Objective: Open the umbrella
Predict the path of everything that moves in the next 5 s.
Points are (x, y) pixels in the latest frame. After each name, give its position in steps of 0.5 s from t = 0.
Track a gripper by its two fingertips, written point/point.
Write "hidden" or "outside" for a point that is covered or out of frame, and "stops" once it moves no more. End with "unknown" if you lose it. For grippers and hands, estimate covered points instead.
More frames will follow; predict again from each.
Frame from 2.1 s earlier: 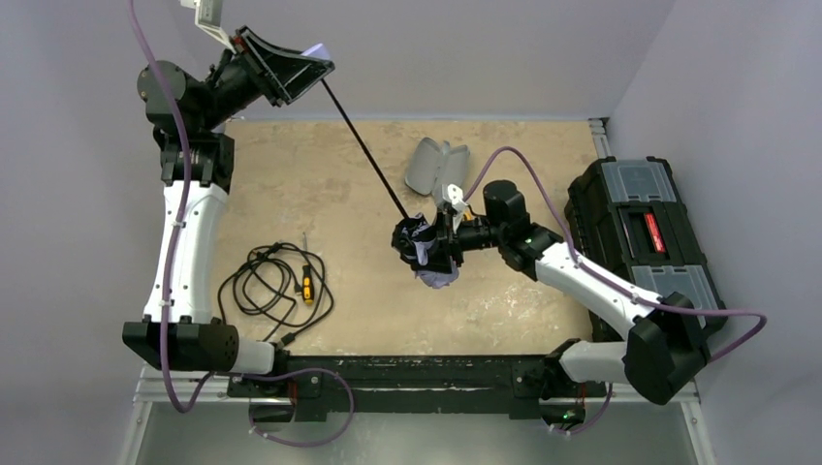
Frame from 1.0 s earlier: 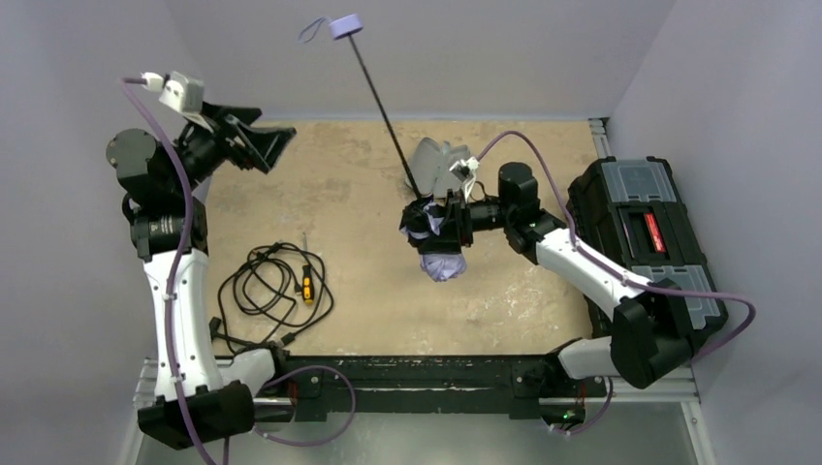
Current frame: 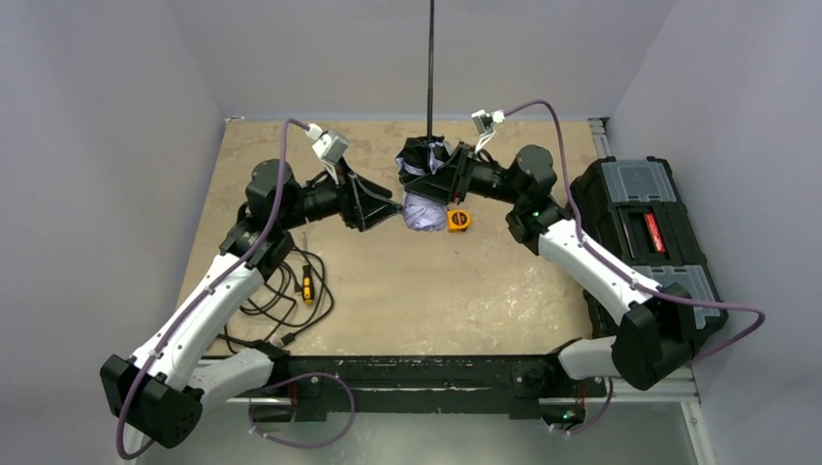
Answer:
lavender and black umbrella: (426, 168) (425, 169) (423, 173) (421, 177) (414, 192) (411, 203) (410, 211) (417, 220) (415, 228) (435, 173) (437, 173)
robot's left gripper: (392, 193)/(402, 206) (402, 196)/(403, 197) (398, 194)/(398, 194) (373, 189)/(386, 197) (394, 165)/(407, 189) (415, 184)/(417, 186) (412, 198)/(413, 201) (416, 216)/(418, 220) (415, 220)/(416, 224) (332, 158)/(353, 179) (298, 137)/(329, 151)
robot's right gripper: (406, 184)/(409, 181) (404, 188)/(407, 184) (405, 192)/(405, 187) (405, 199)/(405, 192) (401, 226)/(399, 217) (403, 235)/(401, 221) (421, 194)/(423, 163) (397, 170)/(399, 159) (397, 183)/(397, 182) (422, 126)/(423, 123) (427, 115)/(429, 112)

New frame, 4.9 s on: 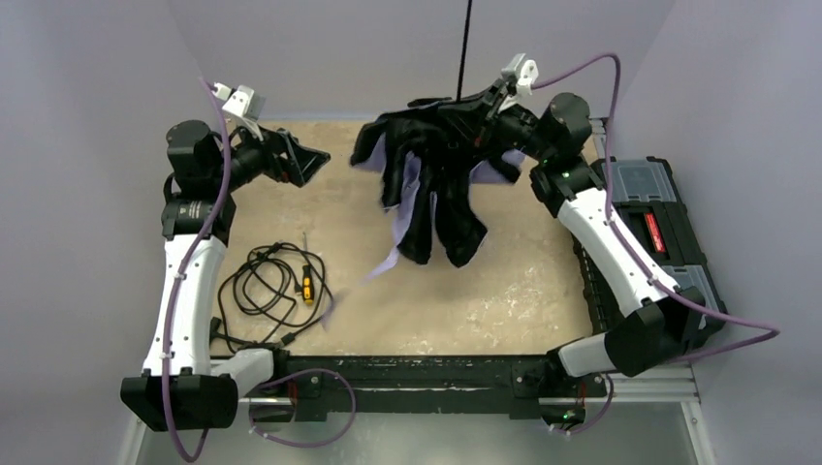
lavender and black umbrella: (435, 173) (448, 173) (442, 170) (429, 192) (415, 215) (404, 230) (399, 225) (393, 221) (382, 218) stops
robot's left gripper: (298, 140)/(329, 154) (302, 137)/(331, 153) (305, 139)/(334, 158) (357, 165)/(372, 208) (409, 192)/(411, 208) (418, 200)/(418, 213) (417, 204)/(417, 212) (410, 214)/(410, 223) (380, 198)/(382, 241) (401, 188)/(405, 229) (415, 188)/(417, 202)
robot's right gripper: (435, 110)/(438, 107) (436, 114)/(439, 111) (439, 113)/(442, 109) (417, 136)/(419, 133) (402, 163)/(403, 158) (400, 173)/(401, 169) (399, 176)/(400, 172) (401, 161)/(403, 156) stops

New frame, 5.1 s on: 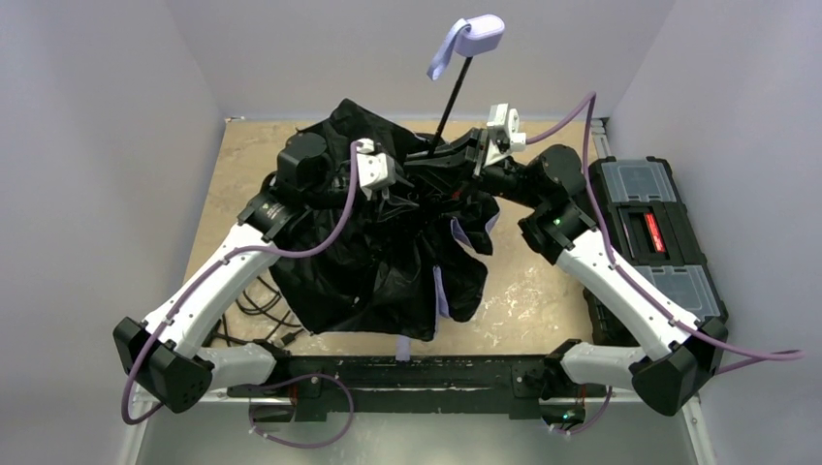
lavender and black umbrella: (383, 215) (384, 223) (385, 237) (385, 246) (380, 252) (377, 247) (388, 248) (397, 248) (412, 243) (417, 241) (418, 235)
robot's left gripper: (416, 189)/(419, 203) (404, 178)/(410, 209) (406, 128)/(414, 162) (433, 137)/(434, 139) (435, 161)/(435, 163) (417, 143)/(417, 145) (419, 143)/(420, 145) (428, 148)/(429, 151) (425, 137)/(426, 139) (432, 137)/(432, 140) (431, 127)/(432, 130)
robot's right gripper: (406, 161)/(407, 157) (405, 163)/(406, 159) (397, 180)/(398, 176) (394, 189)/(395, 185) (409, 246)/(412, 222) (445, 267)/(447, 241) (458, 247)/(461, 219) (420, 247)/(421, 230) (458, 260)/(459, 238) (427, 214)/(433, 188) (409, 238)/(418, 211)

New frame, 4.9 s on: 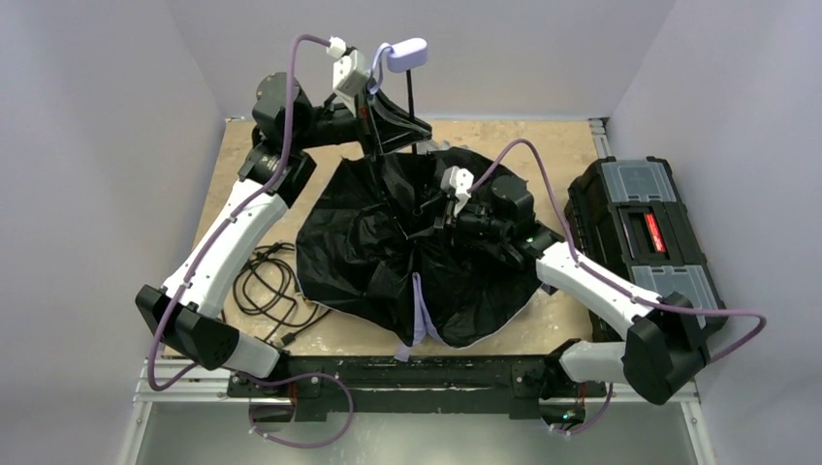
lavender and black umbrella: (417, 236) (421, 229) (419, 223) (414, 220) (410, 217) (407, 212) (398, 205) (397, 199) (386, 200) (366, 201) (357, 197)
robot's left gripper: (431, 129)/(432, 131) (435, 104)/(435, 107) (433, 123)/(433, 126) (436, 131)/(436, 133) (374, 147)/(388, 181) (405, 169)/(412, 188) (418, 174)/(420, 181) (418, 178)/(419, 185) (417, 176)/(418, 185) (408, 179)/(409, 187) (395, 158)/(401, 182)
robot's right gripper: (409, 236)/(418, 210) (413, 250)/(425, 211) (404, 221)/(417, 181) (400, 184)/(401, 182) (399, 167)/(401, 164) (402, 148)/(404, 146) (406, 144)/(408, 142) (412, 147)/(414, 144) (417, 140)/(419, 138) (417, 133)/(420, 131) (410, 130)/(412, 128)

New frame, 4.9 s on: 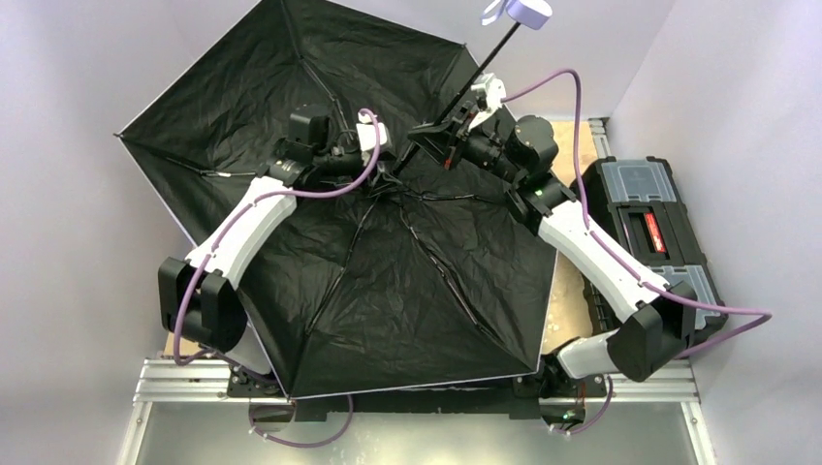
lavender and black umbrella: (360, 197) (338, 202) (332, 200) (323, 189) (294, 153) (303, 107) (303, 108) (283, 117) (274, 114) (291, 103) (304, 92)
coiled black cable: hidden hidden hidden hidden hidden (275, 292) (275, 292) (275, 292) (275, 290) (278, 281) (280, 272)
robot's left gripper: (395, 158)/(401, 182) (404, 161)/(412, 190) (395, 164)/(400, 176) (397, 162)/(399, 168) (378, 124)/(379, 131) (366, 96)/(364, 101) (368, 98)/(365, 102) (348, 94)/(345, 98) (336, 89)/(334, 93) (343, 76)/(340, 80) (341, 49)/(339, 54)
robot's right gripper: (411, 130)/(413, 128) (403, 129)/(405, 126) (400, 135)/(402, 132) (398, 153)/(410, 130) (445, 158)/(468, 132) (428, 164)/(439, 136) (382, 203)/(392, 186) (410, 252)/(414, 242) (434, 269)/(435, 266) (441, 257)/(443, 255) (436, 235)/(438, 233)

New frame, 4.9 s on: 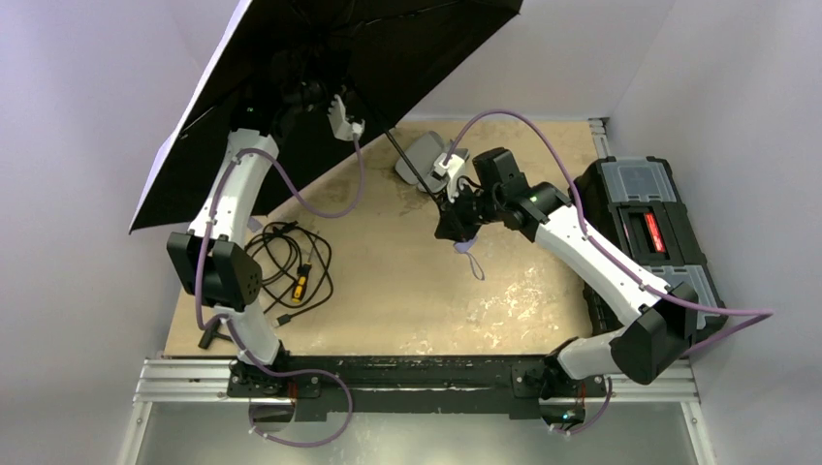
lavender and black umbrella: (306, 92) (293, 85) (279, 110) (269, 128) (261, 141) (255, 144) (256, 138) (277, 122) (270, 117) (264, 125) (266, 123)
robot's left gripper: (344, 50)/(342, 55) (329, 41)/(327, 46) (316, 68)/(313, 74) (316, 80)/(311, 91) (315, 108)/(310, 119) (320, 140)/(315, 150) (330, 117)/(329, 119) (346, 106)/(345, 108) (346, 95)/(344, 99) (335, 92)/(331, 100) (320, 92)/(316, 99)
robot's right gripper: (437, 238)/(439, 235) (432, 218)/(434, 215) (429, 234)/(430, 231) (422, 249)/(424, 247) (419, 258)/(420, 255) (416, 252)/(417, 250) (415, 247)/(419, 240) (406, 251)/(410, 242) (398, 243)/(399, 242) (403, 222)/(404, 221) (412, 213)/(412, 212)

